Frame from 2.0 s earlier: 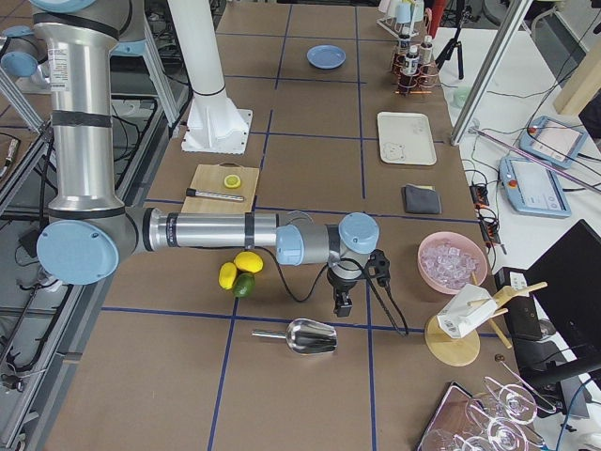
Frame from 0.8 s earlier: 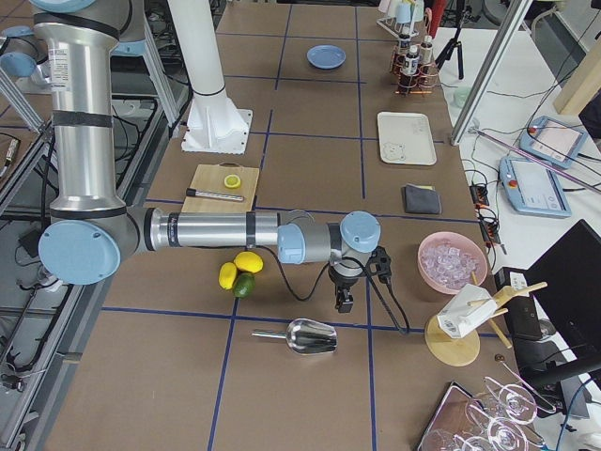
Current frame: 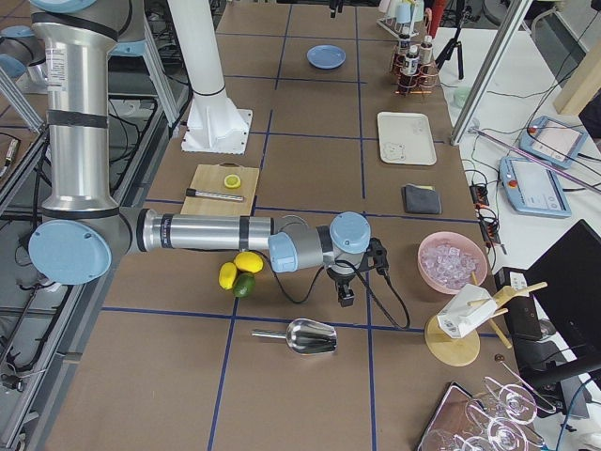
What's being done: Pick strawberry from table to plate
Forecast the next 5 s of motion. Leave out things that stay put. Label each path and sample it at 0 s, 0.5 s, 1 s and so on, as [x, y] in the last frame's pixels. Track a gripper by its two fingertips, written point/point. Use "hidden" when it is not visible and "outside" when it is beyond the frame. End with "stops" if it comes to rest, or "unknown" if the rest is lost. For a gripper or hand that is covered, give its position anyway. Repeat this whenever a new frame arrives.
blue plate: [326, 56] [326, 56] [326, 56] [326, 56] [326, 56] [326, 56] [326, 57] [328, 57] [330, 58] [332, 64] [334, 78]
robot's left gripper: [339, 19]/[332, 24] [339, 32]/[333, 37] [337, 40]/[332, 45] [336, 45]/[331, 49] [334, 49]/[329, 52] [333, 50]/[330, 53] [334, 51]/[330, 54] [333, 52]/[330, 54] [333, 53]/[333, 53] [339, 51]/[339, 51] [332, 76]/[332, 76]

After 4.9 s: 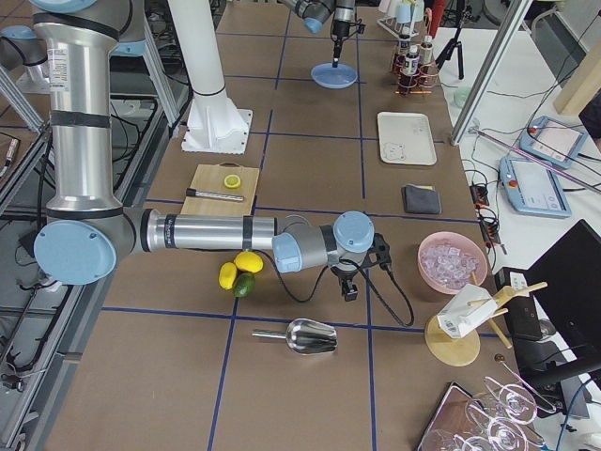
blue plate: [334, 75] [327, 99] [319, 123] [317, 129] stops
robot's left gripper: [333, 71]/[333, 71] [319, 110]/[319, 111] [317, 119]/[317, 119] [317, 119]/[317, 119] [318, 118]/[318, 120] [324, 108]/[324, 111] [328, 102]/[327, 104] stops
robot's right gripper: [336, 263]/[345, 293] [336, 262]/[345, 292] [336, 263]/[345, 293] [336, 263]/[345, 293] [334, 260]/[344, 289] [335, 242]/[344, 270] [333, 226]/[337, 252] [316, 231]/[320, 255] [311, 244]/[315, 267] [309, 249]/[312, 272] [310, 253]/[311, 263]

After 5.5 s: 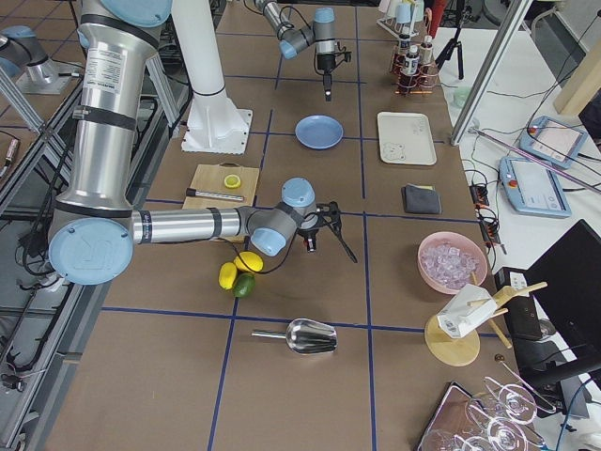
robot's left gripper: [328, 100]/[328, 103] [329, 92]/[328, 94] [338, 82]/[336, 84] [343, 58]/[340, 62] [345, 45]/[341, 48] stops
robot's right gripper: [312, 239]/[313, 247] [328, 194]/[328, 202] [332, 143]/[331, 150] [328, 122]/[326, 128] [322, 127]/[320, 133] [322, 128]/[320, 134] [324, 131]/[322, 136] [324, 131]/[322, 137] [324, 130]/[321, 137] [325, 126]/[320, 139] [329, 119]/[323, 137]

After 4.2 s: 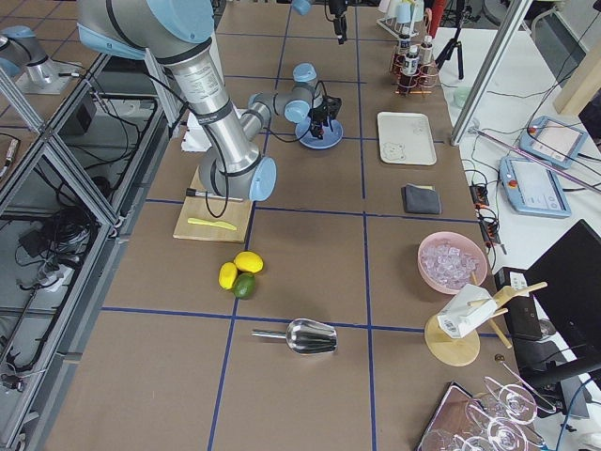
robot's left gripper: [344, 44]/[341, 47] [344, 44]/[341, 47] [343, 36]/[337, 40] [346, 13]/[339, 19] outside outside outside stops
robot's right gripper: [325, 127]/[320, 139] [328, 120]/[322, 136] [328, 128]/[324, 148] [336, 176]/[337, 198] [339, 237]/[346, 264] [332, 275]/[341, 306] [334, 271]/[342, 303] [342, 264]/[348, 296] stops

